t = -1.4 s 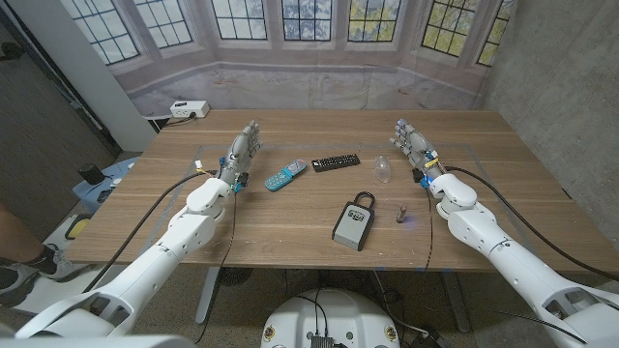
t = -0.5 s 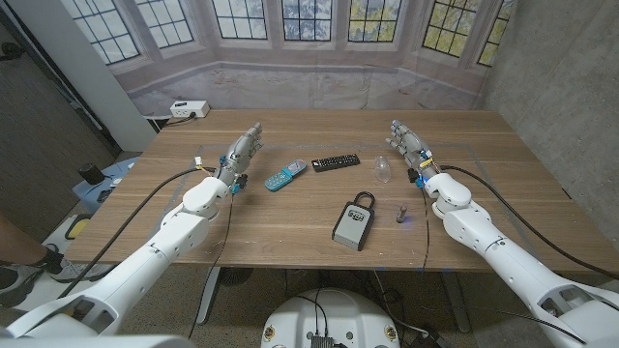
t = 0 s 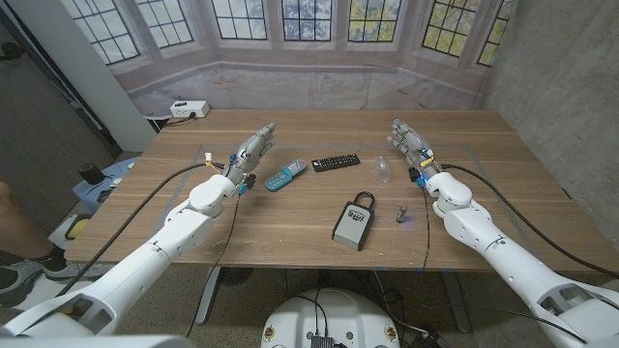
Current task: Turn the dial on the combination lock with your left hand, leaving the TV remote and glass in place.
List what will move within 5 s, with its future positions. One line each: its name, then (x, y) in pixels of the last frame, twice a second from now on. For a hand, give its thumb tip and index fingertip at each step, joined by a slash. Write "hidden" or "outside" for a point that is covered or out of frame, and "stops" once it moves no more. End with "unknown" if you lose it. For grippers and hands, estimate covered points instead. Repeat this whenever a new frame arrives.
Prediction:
left robot hand: (264, 138)/(273, 124) (275, 139)/(285, 124) (286, 140)/(297, 124) (301, 141)/(309, 125) (318, 142)/(320, 128) (329, 146)/(328, 132) (337, 151)/(336, 136) (341, 157)/(340, 141) (348, 166)/(348, 147) (355, 175)/(357, 155) (358, 182)/(361, 162)
right robot hand: (388, 138)/(394, 122) (390, 137)/(396, 121) (392, 137)/(398, 120) (394, 135)/(400, 119) (396, 134)/(403, 117) (399, 133)/(405, 117) (401, 133)/(407, 117) (404, 131)/(411, 115) (410, 132)/(417, 115) (416, 133)/(422, 116) (418, 134)/(424, 117)

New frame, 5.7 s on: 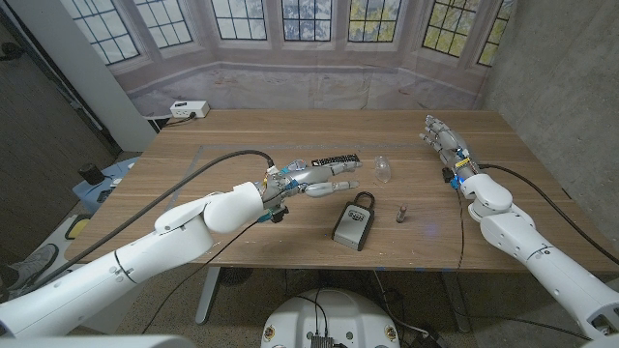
left robot hand: (358, 184)/(361, 164) (364, 190)/(366, 173) (368, 195)/(370, 179) (369, 197)/(370, 184) (370, 198)/(370, 185) (370, 197)/(369, 186) stops

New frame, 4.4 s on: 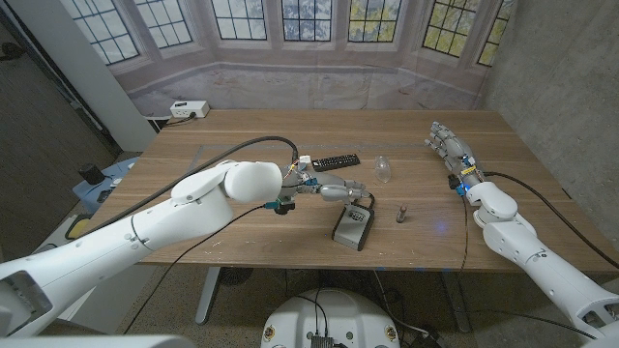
left robot hand: (369, 194)/(365, 187) (371, 196)/(365, 188) (372, 198)/(366, 189) (373, 200)/(368, 190) (375, 202)/(371, 192) (377, 204)/(373, 194) stops
right robot hand: (426, 142)/(432, 125) (427, 143)/(435, 126) (429, 144)/(437, 128) (431, 145)/(439, 129) (433, 146)/(440, 130) (434, 147)/(442, 131) (435, 148)/(443, 132) (436, 149)/(443, 133) (437, 150)/(445, 135) stops

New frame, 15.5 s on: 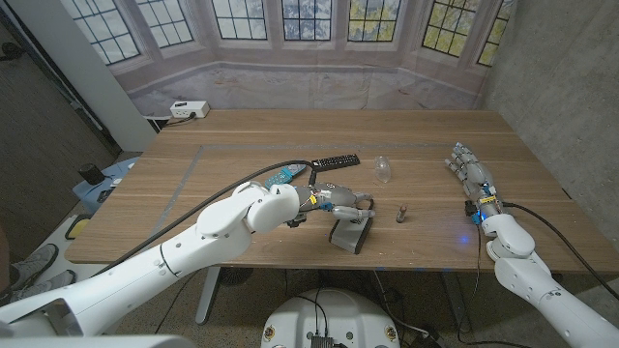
left robot hand: (374, 214)/(371, 199) (375, 214)/(372, 200) (375, 215)/(372, 200) (374, 217)/(371, 202) (373, 217)/(369, 203) (372, 218)/(368, 204) (371, 220)/(367, 206) (369, 220)/(366, 206) (369, 213)/(367, 198) (371, 208)/(368, 190) (371, 197)/(368, 182)

